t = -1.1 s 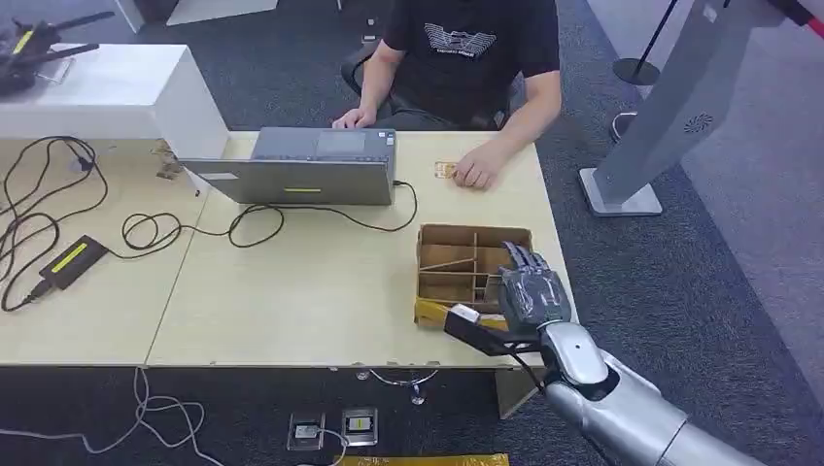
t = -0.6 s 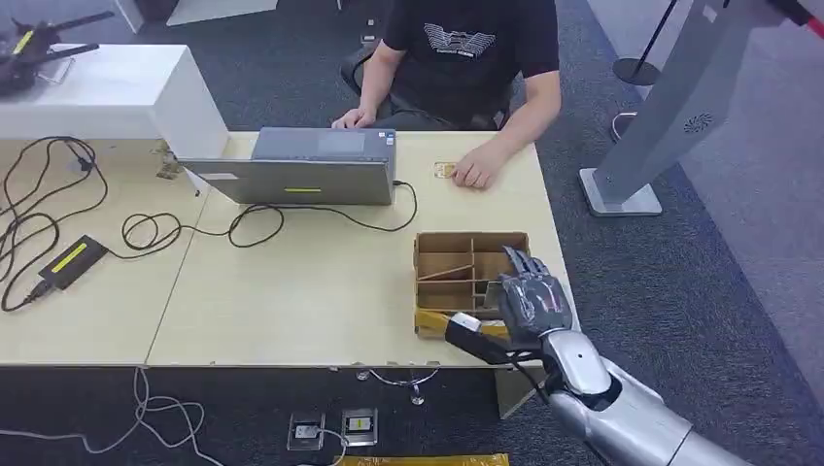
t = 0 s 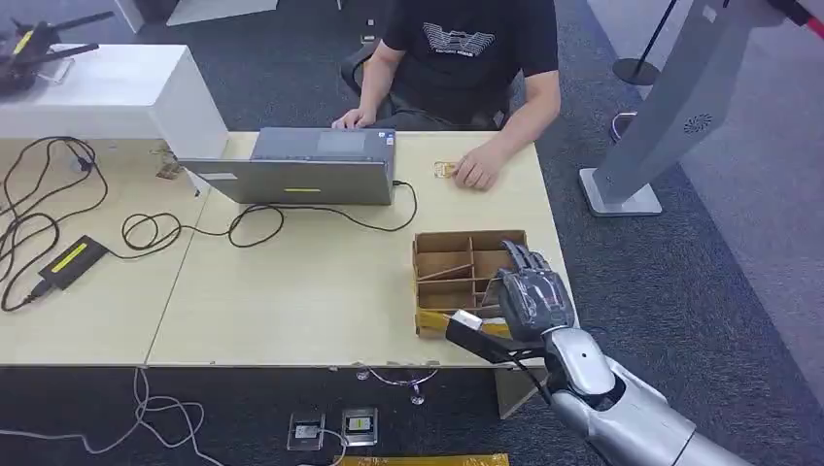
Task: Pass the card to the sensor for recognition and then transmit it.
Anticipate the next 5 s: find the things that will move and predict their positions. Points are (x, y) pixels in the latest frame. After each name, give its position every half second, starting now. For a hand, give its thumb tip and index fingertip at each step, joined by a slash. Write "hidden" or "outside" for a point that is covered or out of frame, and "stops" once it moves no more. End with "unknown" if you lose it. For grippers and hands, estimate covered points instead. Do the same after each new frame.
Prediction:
small gold card: (494, 292) (492, 290) (500, 268) (508, 247) (511, 224) (491, 195) (471, 165) (455, 154) (449, 166) (449, 163) (448, 157)
robot hand: (497, 279)/(505, 241) (493, 277)/(498, 238) (503, 255)/(512, 212) (513, 234)/(526, 187) (525, 218)/(540, 166) (543, 229)/(557, 167) (561, 240)/(574, 168) (566, 246)/(584, 170) (577, 248)/(602, 174) (638, 256)/(670, 193) (686, 263)/(729, 216)
human hand on the right: (453, 171)/(456, 183) (452, 171)/(455, 183) (467, 165)/(468, 185) (481, 159)/(481, 187) (491, 154)/(490, 187) (482, 150)/(482, 174) (473, 146)/(474, 161) (463, 149)/(465, 158) (455, 157)/(458, 166) (456, 157)/(459, 165) (461, 152)/(460, 161)

